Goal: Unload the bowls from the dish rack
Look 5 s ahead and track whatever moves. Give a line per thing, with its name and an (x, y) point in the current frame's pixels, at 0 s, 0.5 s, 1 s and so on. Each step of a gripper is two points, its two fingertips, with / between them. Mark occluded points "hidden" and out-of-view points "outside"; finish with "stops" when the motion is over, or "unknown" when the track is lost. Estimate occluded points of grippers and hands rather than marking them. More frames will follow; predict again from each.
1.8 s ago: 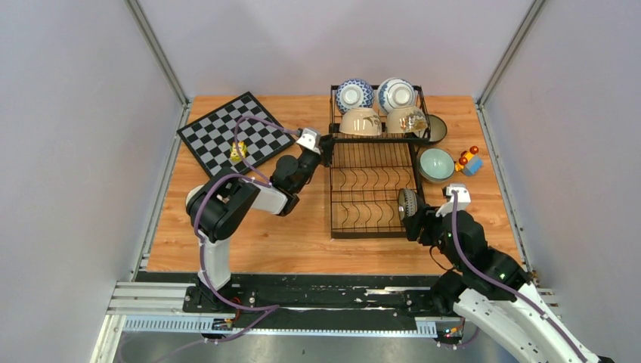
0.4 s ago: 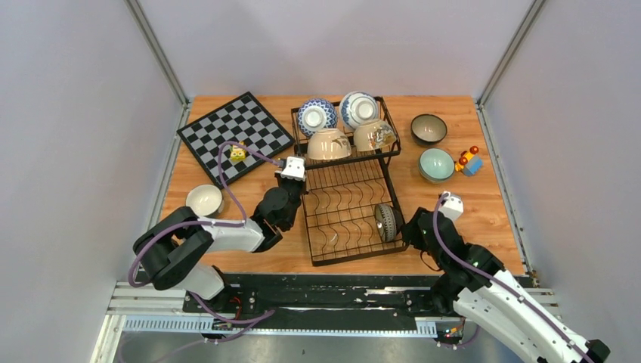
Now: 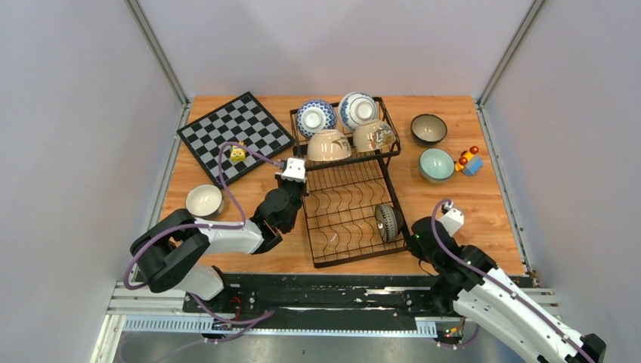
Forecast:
black wire dish rack: (350, 181) (349, 183) (347, 184) (340, 180) (333, 175) stops
dark patterned bowl: (387, 223) (391, 220) (393, 212) (387, 200) (379, 187) (377, 182) (377, 180) (377, 180) hidden hidden (377, 180)
beige floral bowl: (373, 135) (371, 136) (365, 136) (351, 130) (336, 123) (333, 121) stops
beige bowl with twig motif: (329, 145) (329, 151) (326, 158) (318, 157) (309, 155) stops
blue lattice-patterned bowl: (316, 118) (311, 124) (300, 134) (287, 137) (273, 139) stops
white bowl with blue flowers: (359, 110) (352, 112) (339, 116) (321, 114) (303, 112) (298, 111) stops
robot's left gripper: (300, 162)/(300, 162) (300, 169)/(301, 169) (303, 181)/(304, 181) (290, 187)/(290, 187) (290, 187)/(291, 187) (289, 191)/(302, 192) (277, 198)/(300, 201) (261, 213)/(285, 214) (247, 227)/(269, 222) (241, 228)/(262, 222) (240, 228)/(261, 223)
robot's right gripper: (410, 239)/(416, 243) (415, 235)/(416, 236) (422, 223)/(423, 223) (410, 206)/(411, 206) (404, 189)/(405, 189) (399, 179)/(405, 180) (398, 169)/(410, 170) (379, 179)/(398, 172) (375, 183)/(392, 170) (380, 180)/(388, 172) (384, 173)/(385, 171)

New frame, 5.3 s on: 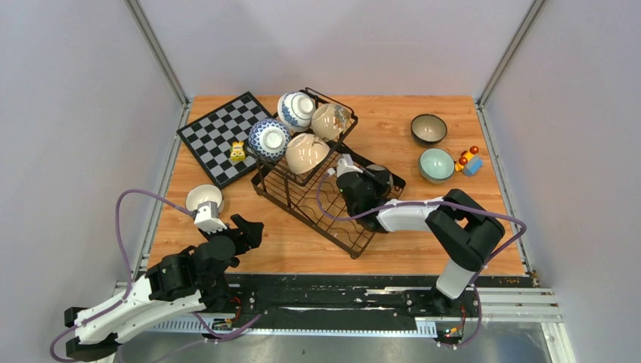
dark patterned bowl: (377, 180) (375, 183) (374, 183) (372, 183) (373, 186) (375, 190) (373, 193) (371, 196) (371, 197) (370, 195) (358, 197)
beige floral bowl: (330, 120) (330, 121) (330, 121) (325, 121) (326, 124) (331, 128) (331, 128) (330, 128) (330, 128) (331, 127) (338, 131)
white bowl with blue flowers: (296, 110) (295, 111) (295, 111) (292, 111) (294, 113) (299, 116) (299, 115) (300, 114) (301, 113) (303, 112) (309, 113)
robot's left gripper: (240, 229)/(261, 222) (241, 231)/(262, 224) (243, 231)/(264, 225) (248, 229)/(269, 224) (258, 216)/(279, 213) (268, 200)/(287, 203) (282, 188)/(283, 188) stops
robot's right gripper: (386, 171)/(386, 171) (382, 174)/(382, 174) (378, 173)/(378, 173) (377, 172)/(377, 172) (380, 179)/(381, 179) (381, 180)/(381, 180) (376, 183)/(376, 183) (370, 187)/(370, 187) (372, 186)/(372, 186) (373, 184)/(373, 184) (358, 187)/(358, 187)

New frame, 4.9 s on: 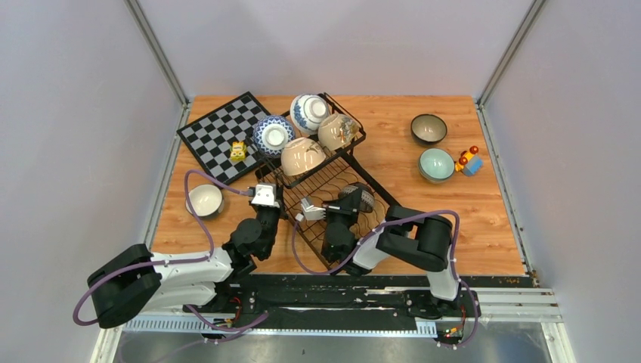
dark patterned bowl: (357, 199) (370, 186) (383, 180) hidden hidden (438, 128) (436, 117) (434, 114) (431, 119) stops
robot's left gripper: (283, 184)/(283, 184) (282, 185)/(282, 185) (269, 190)/(284, 191) (251, 203)/(278, 200) (236, 216)/(261, 207) (232, 222)/(257, 213) stops
robot's right gripper: (358, 188)/(358, 188) (380, 179)/(380, 179) (398, 168)/(398, 168) (426, 178)/(426, 178) (442, 158)/(443, 158) (449, 140)/(449, 141) (446, 130)/(447, 130) (444, 127)/(444, 127) (442, 131)/(442, 131) stops

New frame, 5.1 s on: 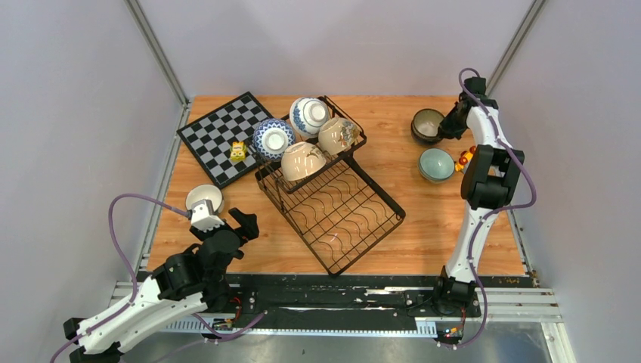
robot's right gripper: (439, 135)/(440, 136) (438, 133)/(442, 136) (439, 127)/(446, 133) (442, 130)/(446, 133) (443, 133)/(444, 134) (442, 135)/(443, 136) (444, 131)/(450, 135) (447, 133)/(449, 135) (445, 133)/(448, 136) (444, 132)/(450, 136) (435, 95)/(442, 100)

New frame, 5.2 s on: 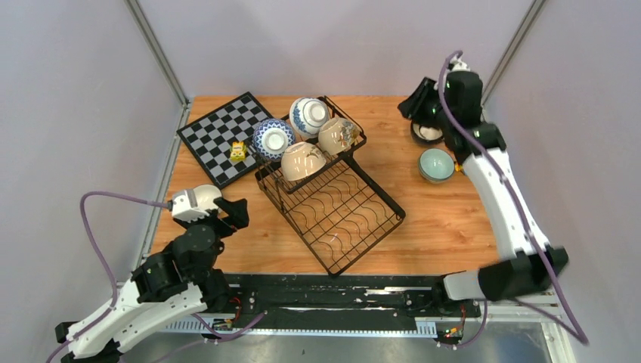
beige floral bowl: (339, 134) (339, 134) (339, 134) (339, 134) (338, 134) (335, 133) (332, 131) (330, 128) (331, 123) (340, 117) (351, 136)
robot's left gripper: (217, 208)/(244, 198) (212, 196)/(240, 191) (208, 200)/(237, 194) (206, 202)/(234, 195) (203, 203)/(231, 196) (204, 204)/(232, 196) (204, 204)/(232, 196) (204, 204)/(232, 197) (203, 205)/(232, 197) (191, 201)/(222, 189) (197, 179)/(229, 174)
robot's right gripper: (402, 105)/(411, 108) (367, 144)/(377, 148) (349, 138)/(355, 146) (346, 135)/(351, 143) (344, 134)/(345, 139) (341, 133)/(341, 135) (337, 132)/(337, 133) (331, 122)/(331, 123) (334, 120)/(333, 120) (343, 113)/(343, 113) (356, 156)/(357, 154)

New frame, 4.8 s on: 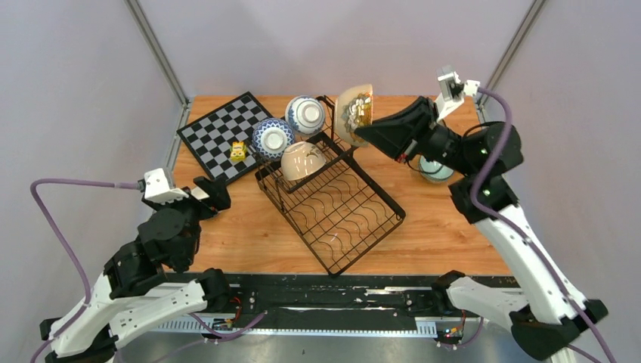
beige floral bowl: (354, 115) (346, 183) (337, 220) (320, 231) (312, 235) (286, 243) (266, 256) (264, 243) (255, 230) (251, 226) (250, 223)
robot's left gripper: (189, 186)/(222, 176) (236, 166)/(266, 174) (269, 193)/(293, 209) (284, 215)/(307, 231) (293, 225)/(295, 227) (270, 232)/(270, 233) (246, 250)/(247, 250) (247, 243)/(247, 243) (237, 237)/(237, 237) (232, 239)/(243, 230) (223, 231)/(246, 211)
robot's right gripper: (356, 128)/(356, 126) (343, 222)/(344, 220) (331, 246)/(331, 244) (317, 256)/(317, 254) (310, 259)/(310, 258) (313, 274)/(311, 239) (330, 255)/(343, 221) (335, 231)/(355, 206) (331, 231)/(353, 209) (334, 201)/(358, 188) (332, 179)/(349, 179)

